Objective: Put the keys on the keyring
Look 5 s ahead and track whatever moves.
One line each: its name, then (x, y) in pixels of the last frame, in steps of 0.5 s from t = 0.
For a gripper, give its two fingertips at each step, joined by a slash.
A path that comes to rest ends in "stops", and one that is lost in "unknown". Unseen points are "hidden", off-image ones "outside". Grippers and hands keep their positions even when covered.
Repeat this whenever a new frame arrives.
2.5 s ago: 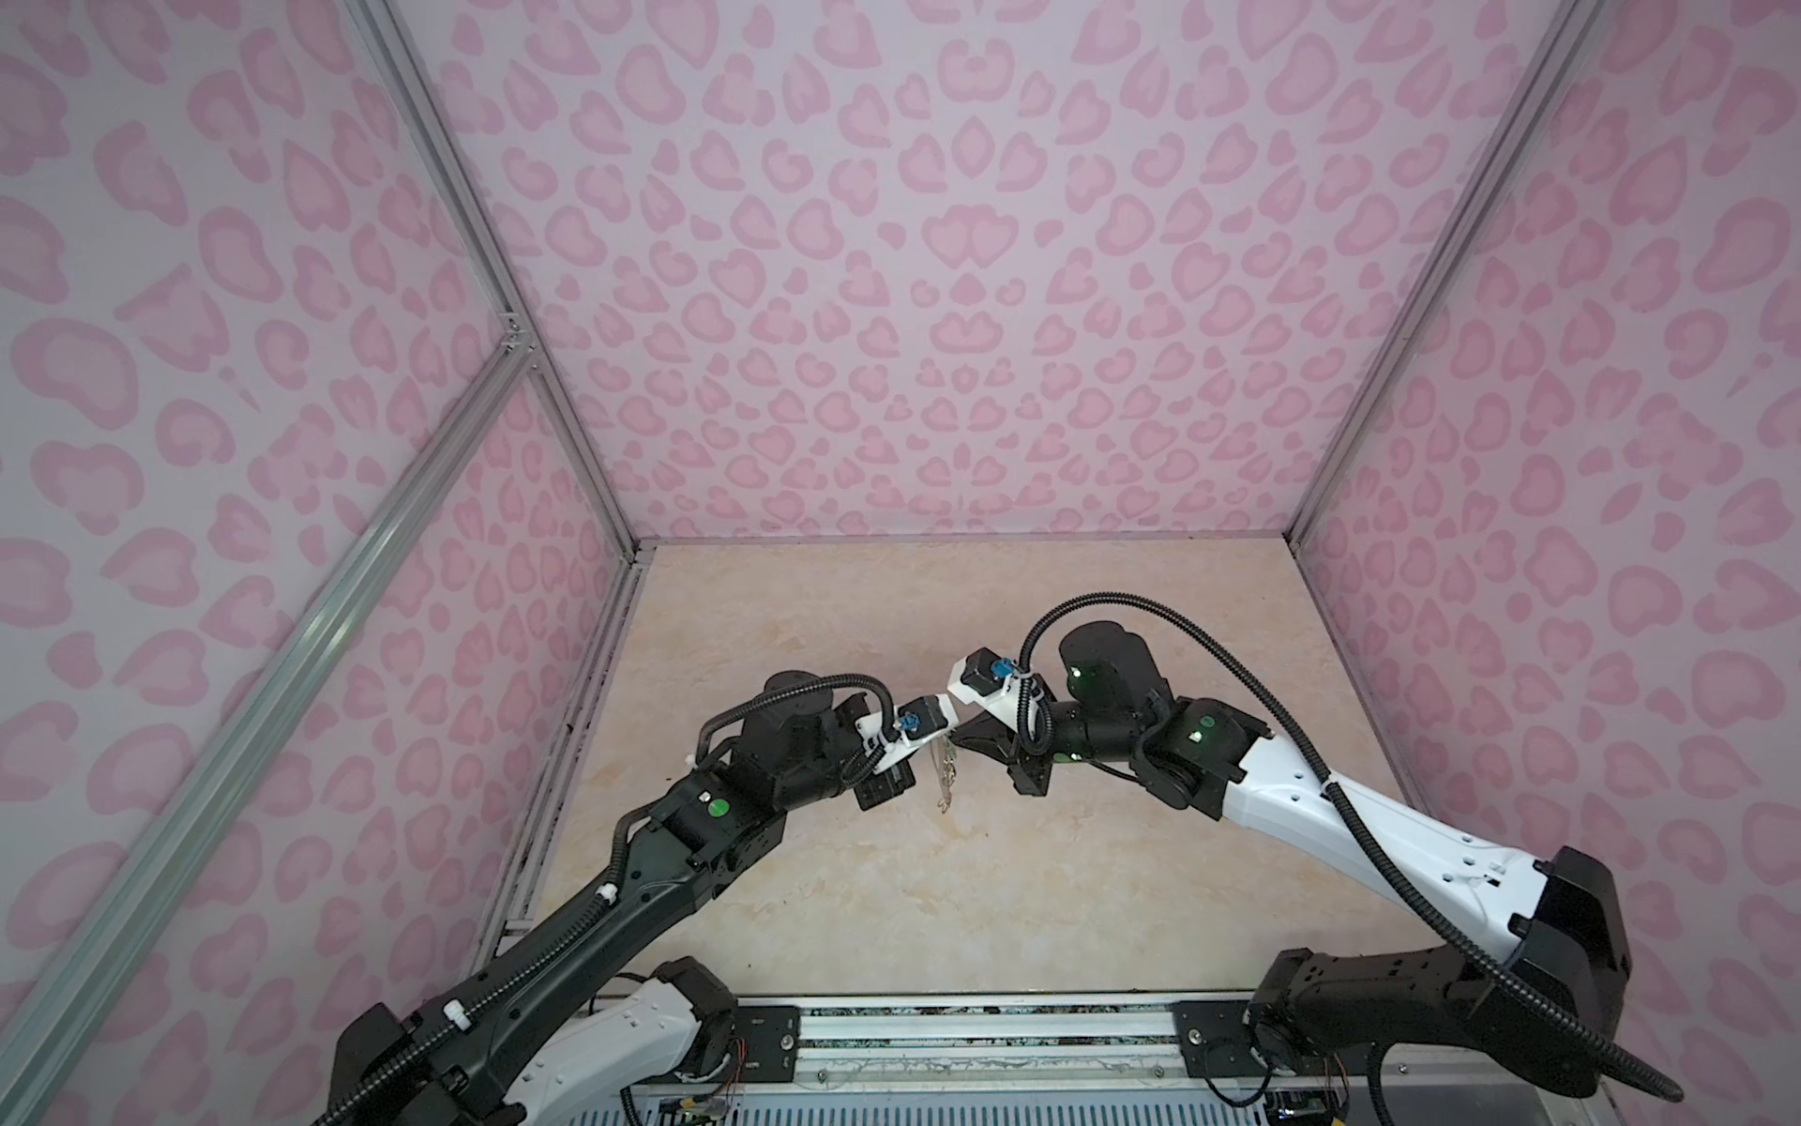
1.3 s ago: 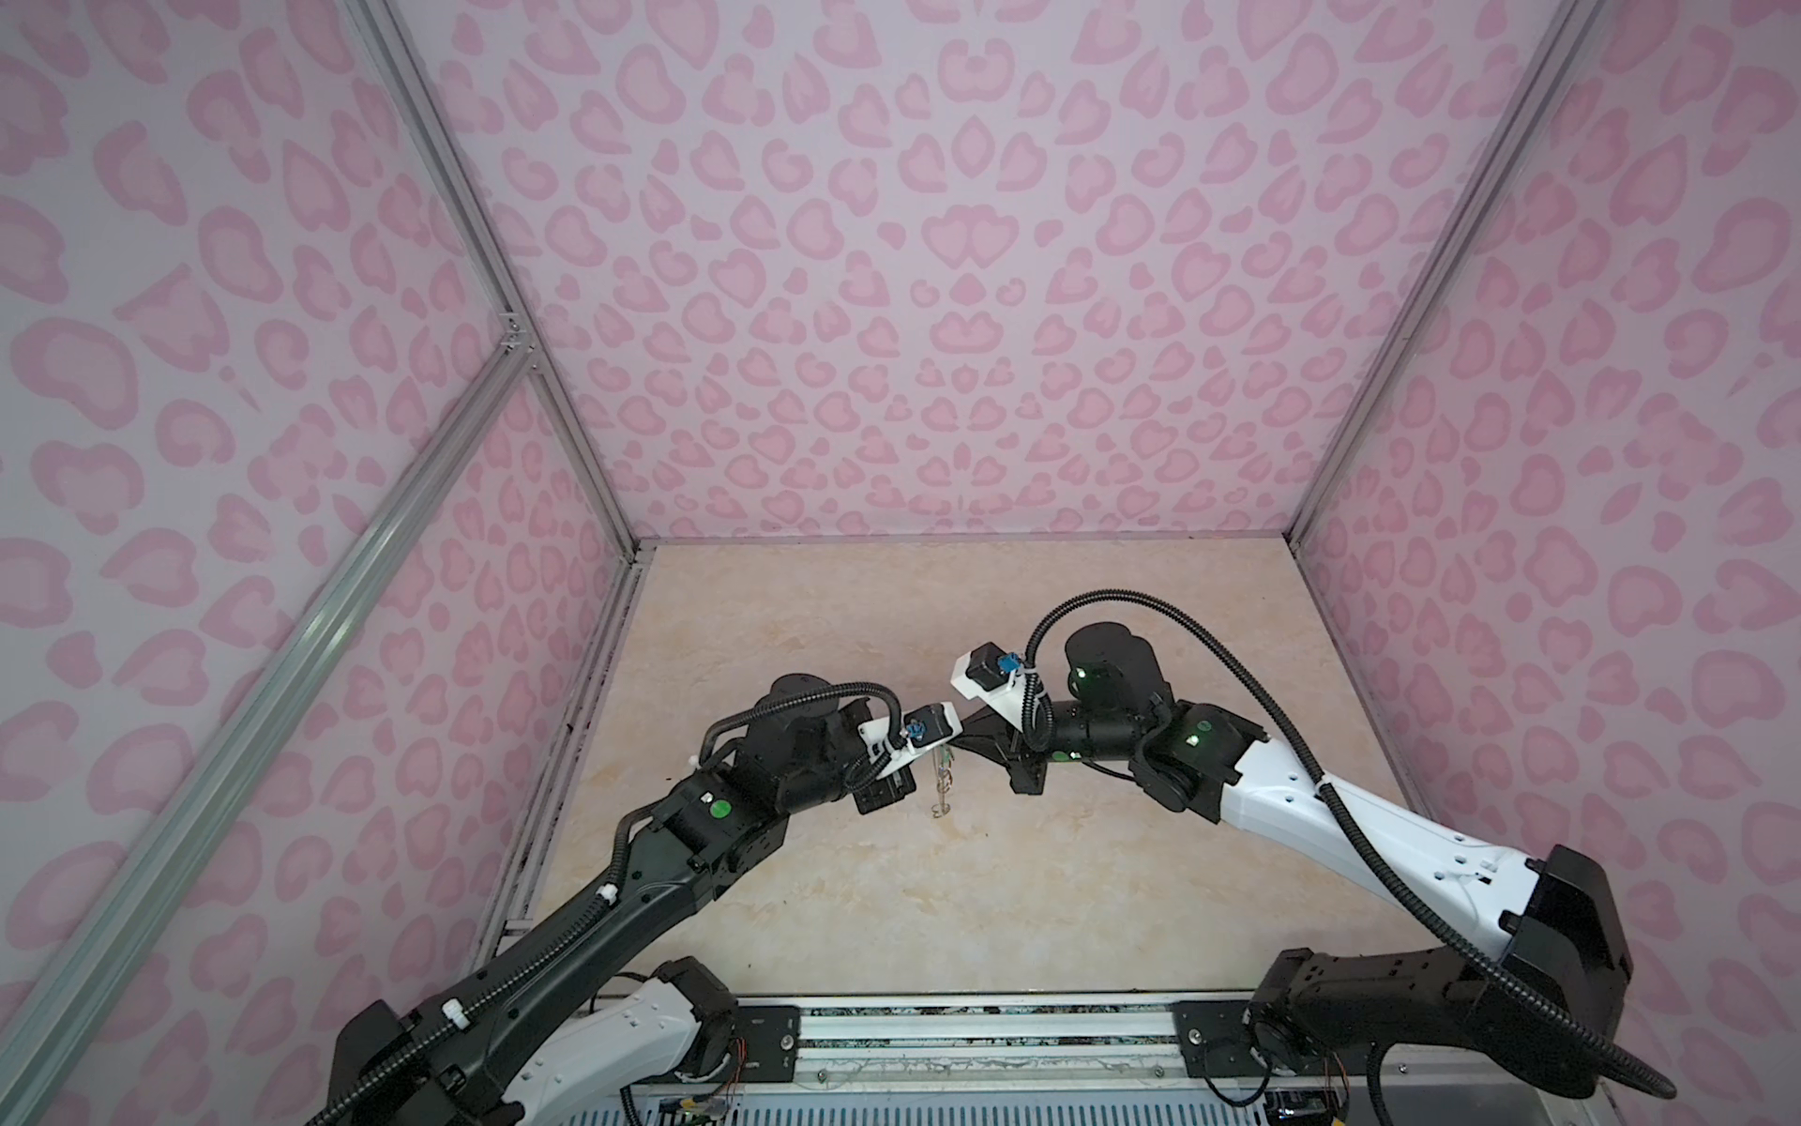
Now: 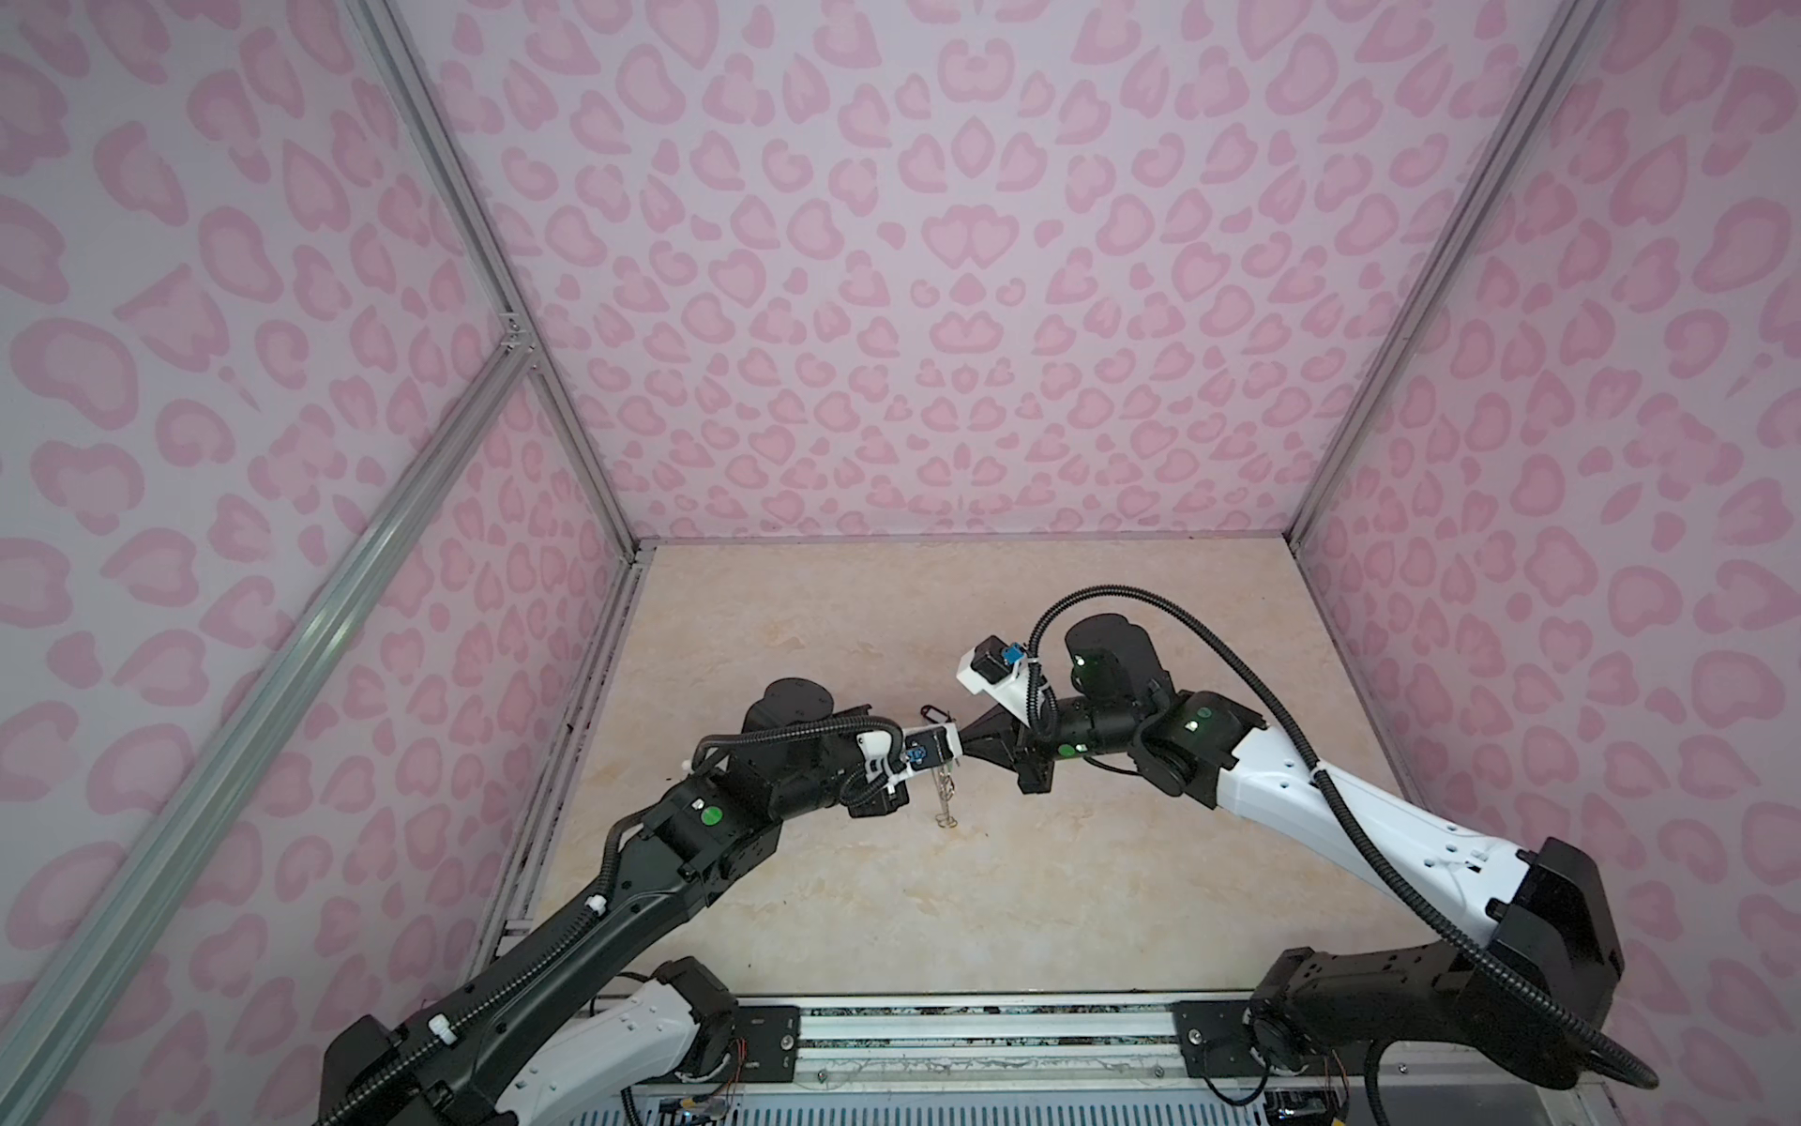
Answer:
metal keyring holder with rings: (946, 780) (946, 784) (943, 788) (945, 781) (950, 780) (952, 786) (953, 789) (954, 792) (969, 797) (982, 806) (988, 809)
robot's left gripper: (934, 739)/(934, 740) (936, 745)/(937, 746) (942, 750)/(942, 750) (947, 748)/(947, 749) (950, 743)/(950, 744) (948, 751)/(948, 752) (945, 752)/(945, 753) (944, 752)/(944, 752) (968, 772)/(968, 773) (987, 773)/(987, 774) (990, 775)/(990, 775)
robot's right gripper: (955, 742)/(955, 741) (958, 745)/(958, 744) (962, 752)/(962, 751) (964, 752)/(964, 751) (965, 747)/(966, 746) (972, 750)/(973, 749) (973, 757)/(973, 756) (975, 766)/(975, 765) (1015, 758)/(1015, 757) (1014, 747)/(1014, 746) (1007, 767)/(1007, 766)

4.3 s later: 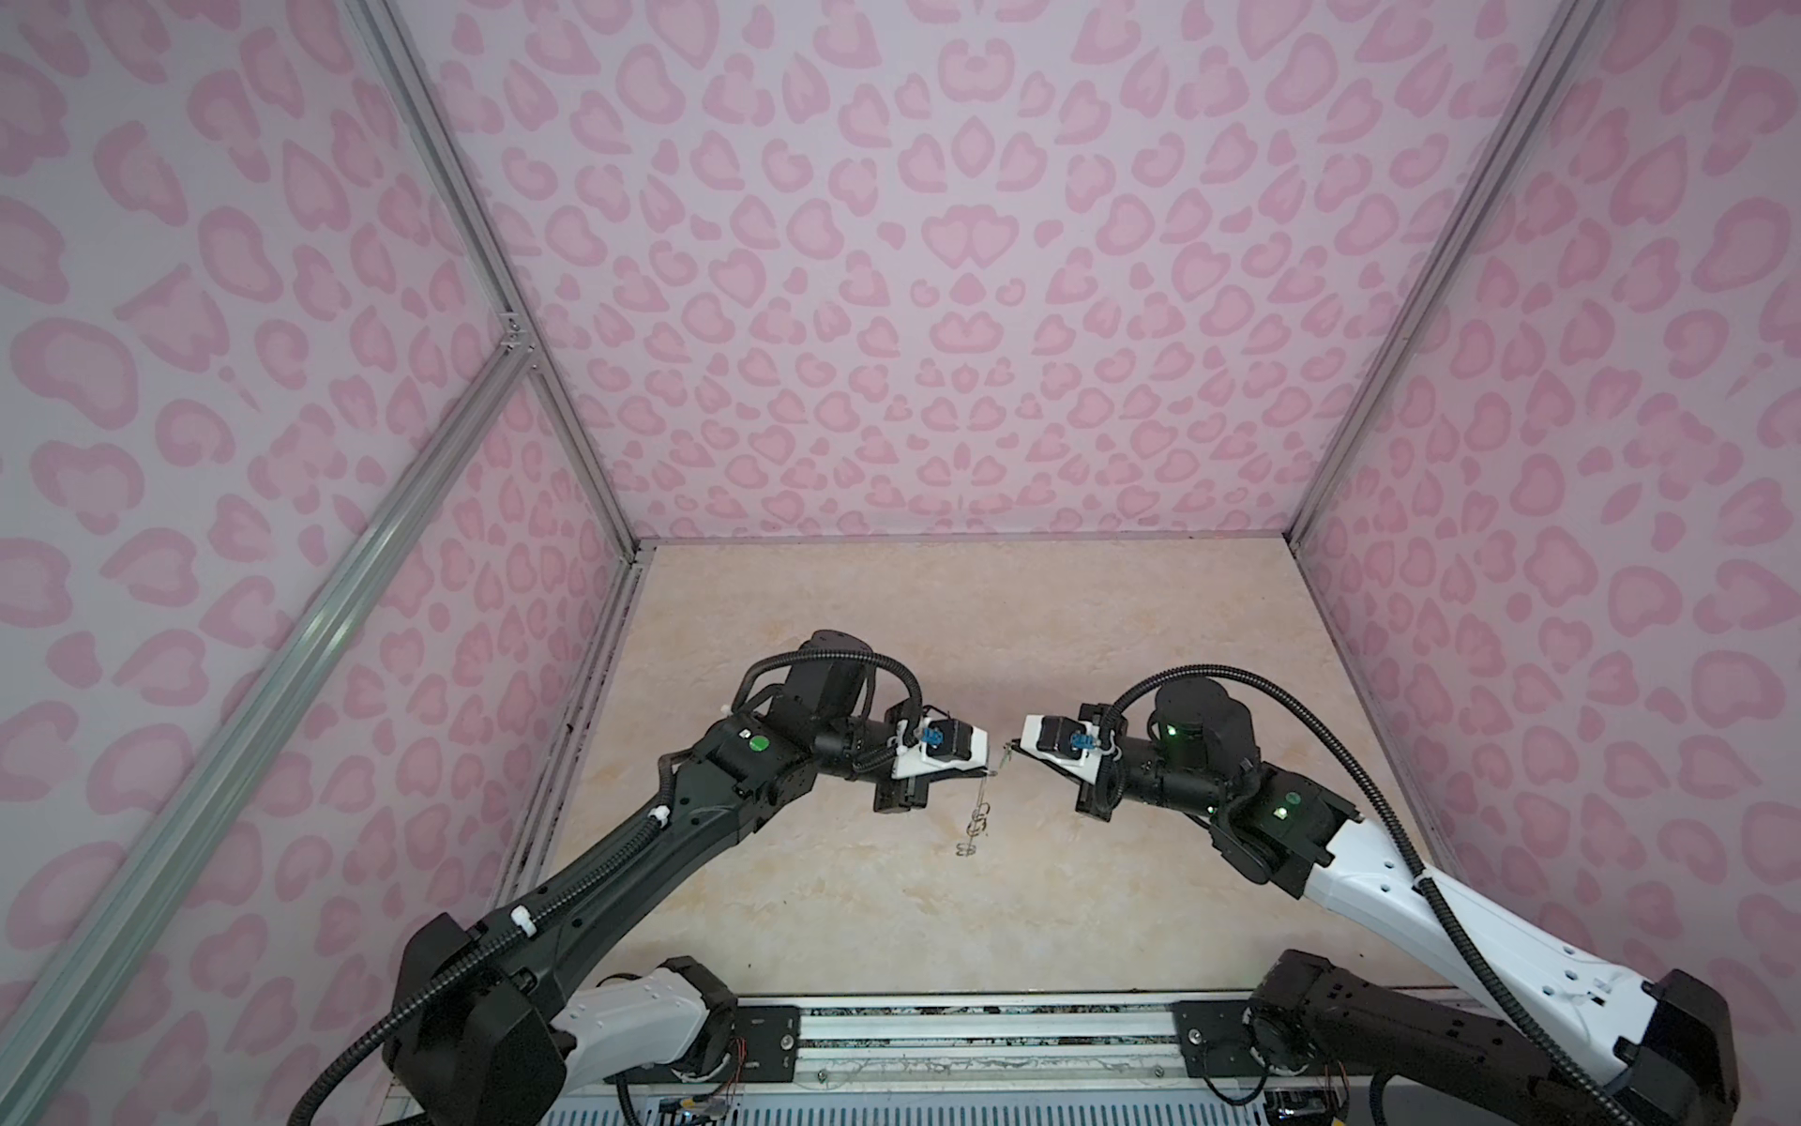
robot's right gripper: (1015, 746)/(1015, 745) (1013, 755)/(1013, 754) (1006, 775)/(1006, 773) (1009, 785)/(1009, 784) stops

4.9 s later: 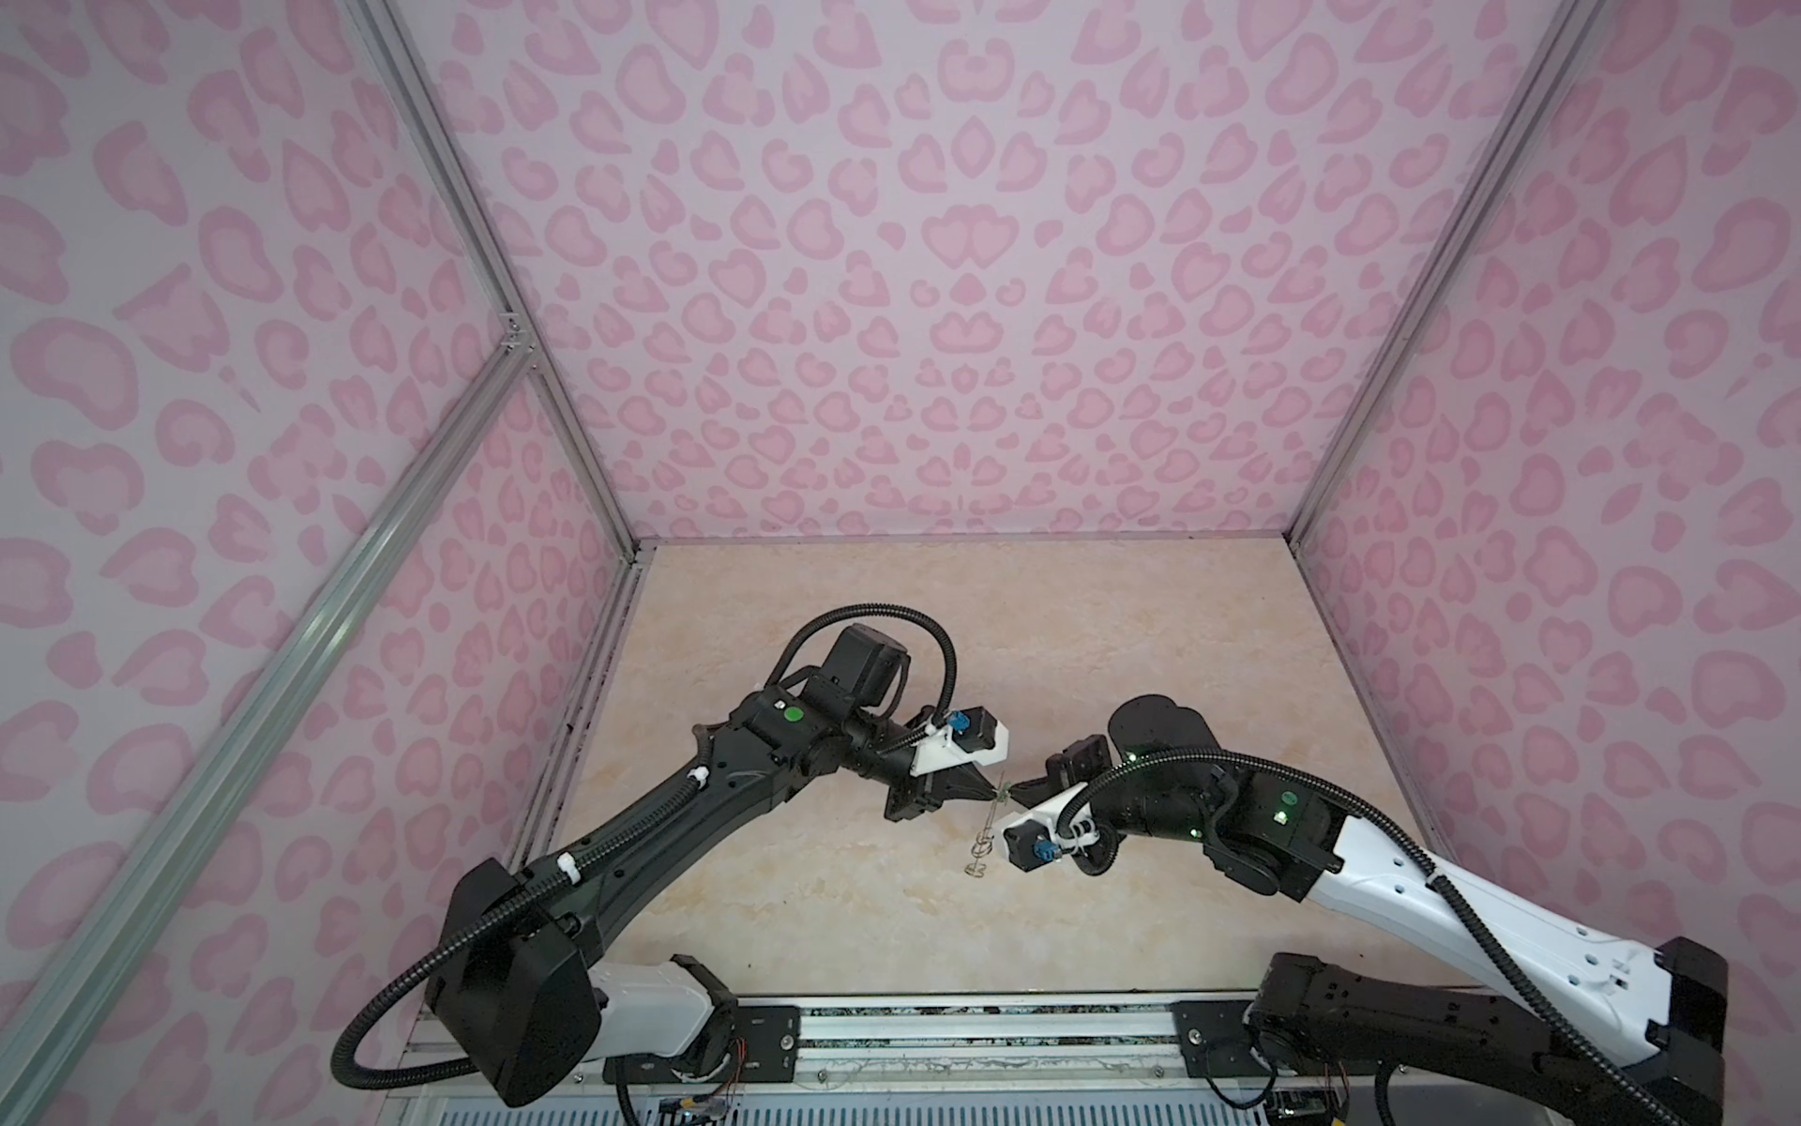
metal keyring holder with rings: (991, 822) (991, 817) (991, 807) (993, 789) (995, 785) (993, 790) (991, 786) (996, 781) (999, 799) stops
robot's left gripper: (992, 792)/(992, 793) (995, 792)/(995, 793) (992, 758)/(992, 759) (992, 745)/(992, 746) (991, 745)/(991, 746) (991, 746)/(991, 746) (992, 747)/(992, 747) (981, 720)/(981, 741) (993, 733)/(993, 753) (1000, 745)/(1000, 758) (1003, 754)/(1003, 754)
robot's right gripper: (1014, 793)/(1014, 792) (1016, 801)/(1016, 800) (1024, 793)/(1026, 771) (1012, 759)/(1021, 738) (1002, 754)/(1009, 741) (1002, 748)/(1005, 741) (999, 749)/(1000, 748) (1009, 742)/(1010, 741) (1013, 758)/(1013, 757) (1009, 763)/(1009, 762) (1012, 769)/(1019, 749)

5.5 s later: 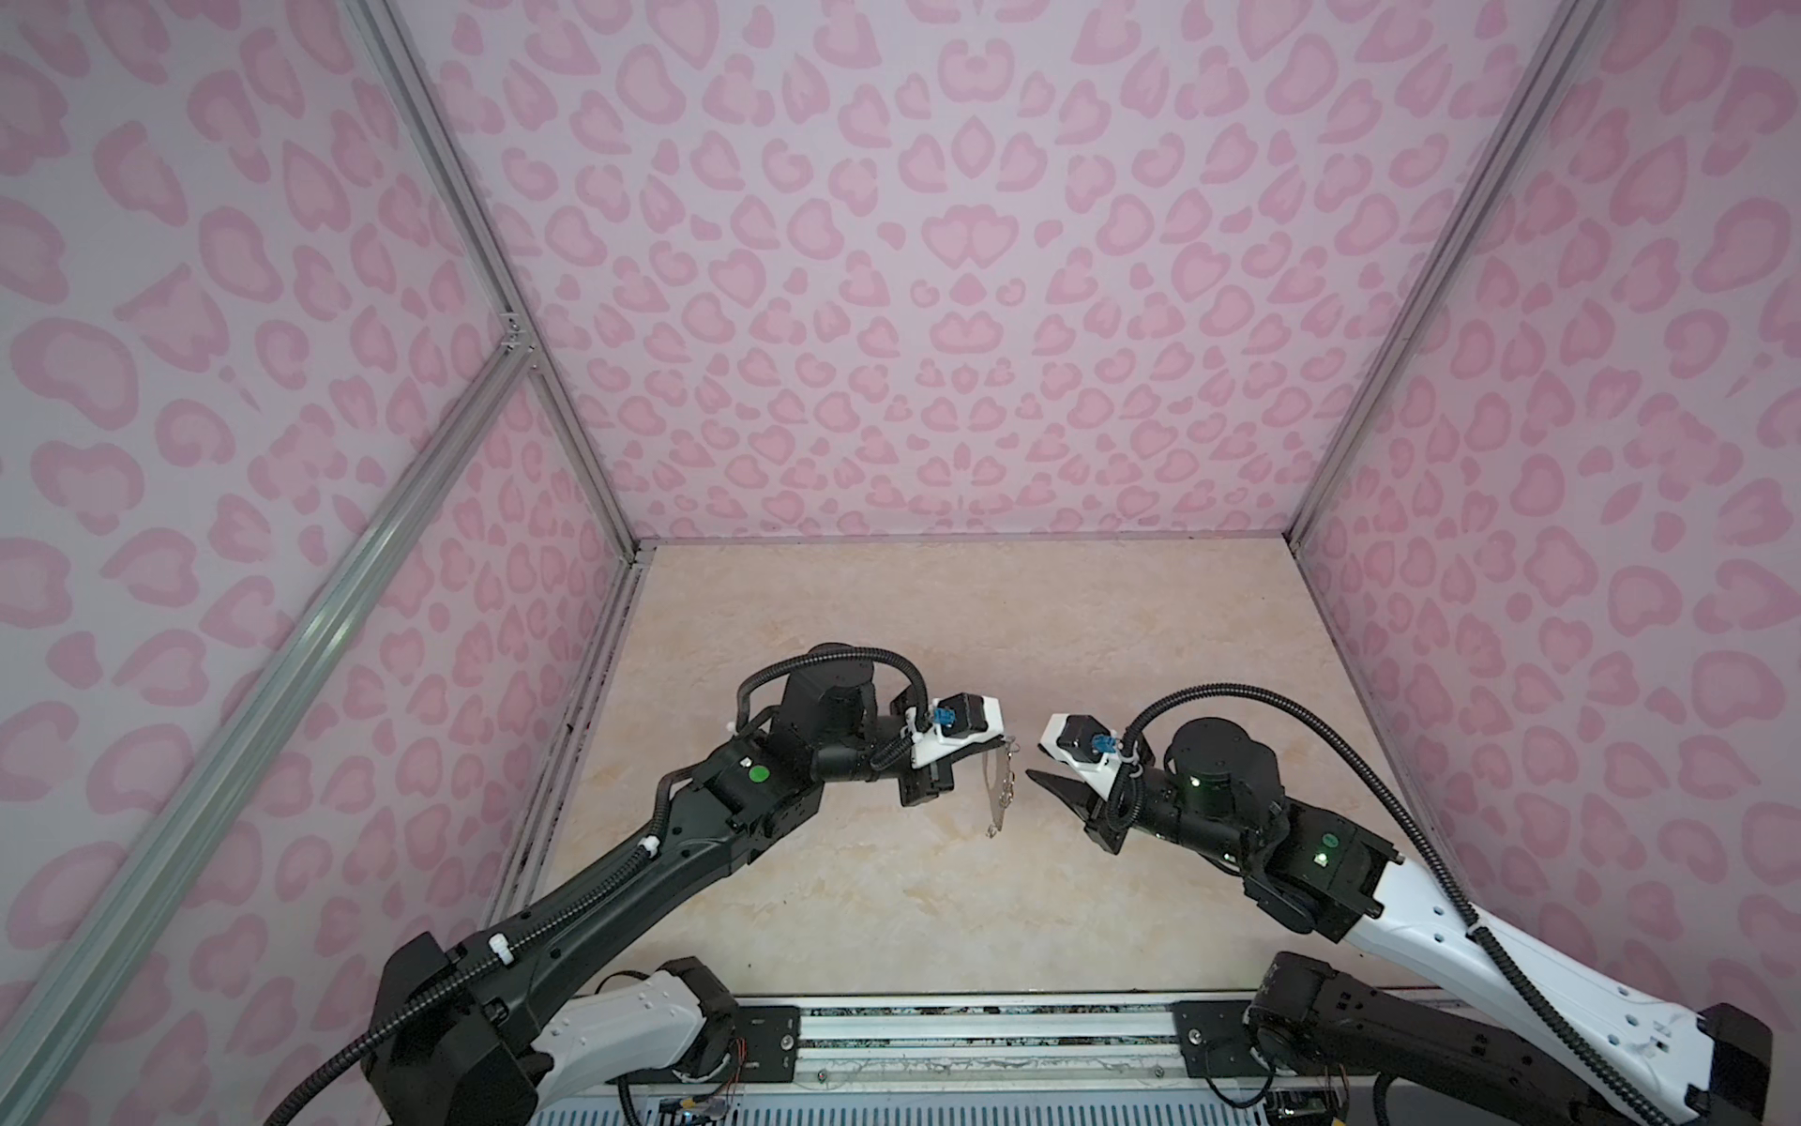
robot's right gripper: (1029, 770)/(1040, 748) (1020, 742)/(1030, 724) (1019, 735)/(1026, 719) (1018, 735)/(1019, 734) (1025, 750)/(1026, 748) (1028, 763)/(1029, 762) (1027, 772)/(1027, 771) (1032, 782)/(1038, 759) (1039, 761)/(1048, 738) (1025, 741)/(1034, 720) (1019, 733)/(1022, 726)

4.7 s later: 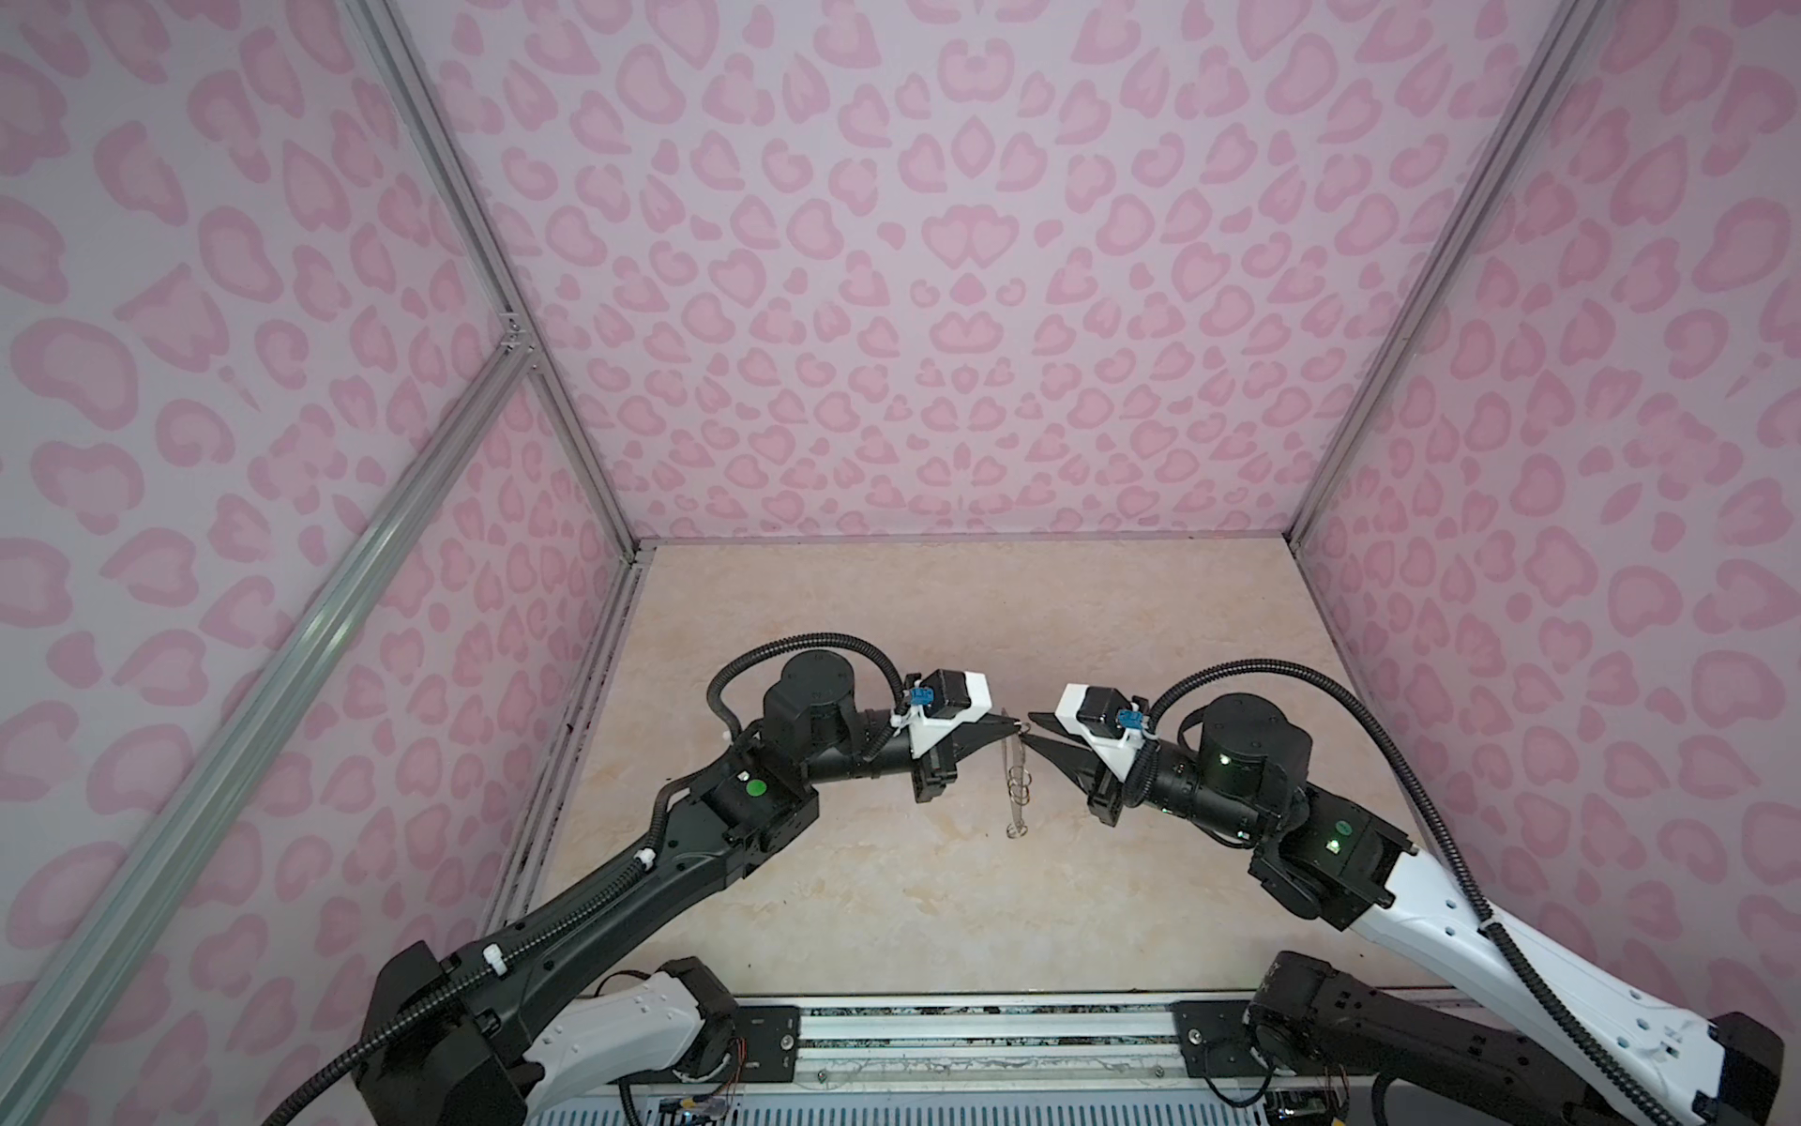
robot's right gripper: (1021, 735)/(1029, 718) (1021, 732)/(1021, 730) (1024, 744)/(1024, 743) (1020, 755)/(1020, 754) (1041, 763)/(1050, 740) (1026, 755)/(1037, 732) stops

